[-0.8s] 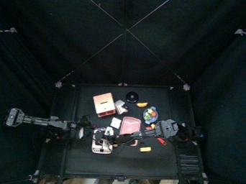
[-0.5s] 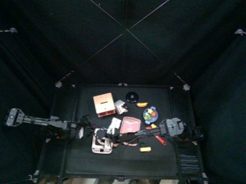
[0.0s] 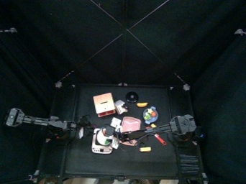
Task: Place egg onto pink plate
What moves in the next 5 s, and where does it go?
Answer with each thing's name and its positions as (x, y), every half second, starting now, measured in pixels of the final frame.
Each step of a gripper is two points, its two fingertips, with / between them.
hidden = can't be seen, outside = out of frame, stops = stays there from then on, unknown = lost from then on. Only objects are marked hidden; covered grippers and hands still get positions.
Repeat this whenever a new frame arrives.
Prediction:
robot's right gripper: (107, 140)/(109, 133) (114, 132)/(117, 126) (122, 123)/(126, 119) (127, 117)/(132, 115) (130, 122)/(136, 120) (129, 127)/(135, 126) (127, 132)/(132, 131) (126, 133)/(133, 131) (126, 132)/(132, 131) (126, 133)/(133, 131) (131, 141)/(136, 137)

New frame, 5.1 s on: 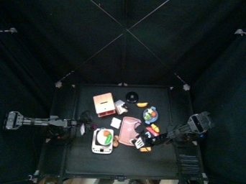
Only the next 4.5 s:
robot's right gripper: (131, 142)/(136, 137) (131, 144)/(136, 140) (130, 143)/(136, 140) (131, 141)/(137, 139) (130, 139)/(137, 137) (130, 138)/(137, 136) (131, 136)/(138, 134) (129, 138)/(136, 135) (125, 143)/(131, 140) (125, 143)/(131, 141)

